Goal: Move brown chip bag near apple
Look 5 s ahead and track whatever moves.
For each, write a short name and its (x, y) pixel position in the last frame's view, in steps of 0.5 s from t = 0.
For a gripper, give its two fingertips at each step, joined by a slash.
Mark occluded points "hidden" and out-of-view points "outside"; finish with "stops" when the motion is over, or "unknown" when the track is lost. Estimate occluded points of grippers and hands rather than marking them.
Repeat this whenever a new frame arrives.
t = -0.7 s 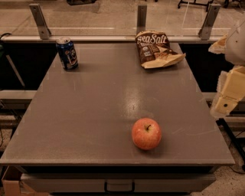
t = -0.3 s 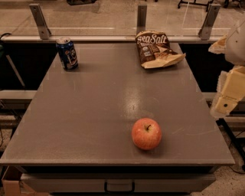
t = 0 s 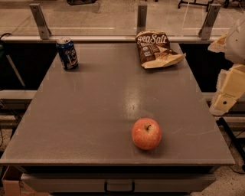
brown chip bag: (156, 51) (156, 51) (156, 51) (156, 51) (156, 51) (156, 51) (156, 50) (156, 50) (157, 49) (156, 48) (153, 46)
robot gripper: (216, 112)/(209, 48) (201, 96)/(198, 42) (183, 76)/(188, 31) (167, 67)/(182, 29) (157, 65)/(176, 32) (150, 66)/(169, 38) (149, 65)/(164, 44) (150, 64)/(159, 50) (151, 62)/(155, 56) (150, 61)/(153, 55) (147, 59)/(150, 53)

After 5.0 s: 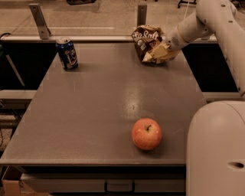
brown chip bag: (153, 46) (148, 43) (143, 41) (148, 49) (153, 62) (158, 76) (162, 85) (165, 92) (167, 99) (167, 102) (166, 97)
robot gripper: (147, 59)/(150, 53) (143, 56)/(145, 50) (138, 53)/(141, 48) (149, 62)/(151, 56) (158, 74)/(160, 67) (167, 88)/(167, 80) (173, 99)/(172, 90) (177, 106)/(176, 97) (180, 115)/(175, 99) (186, 122)/(173, 95) (197, 116)/(178, 76)

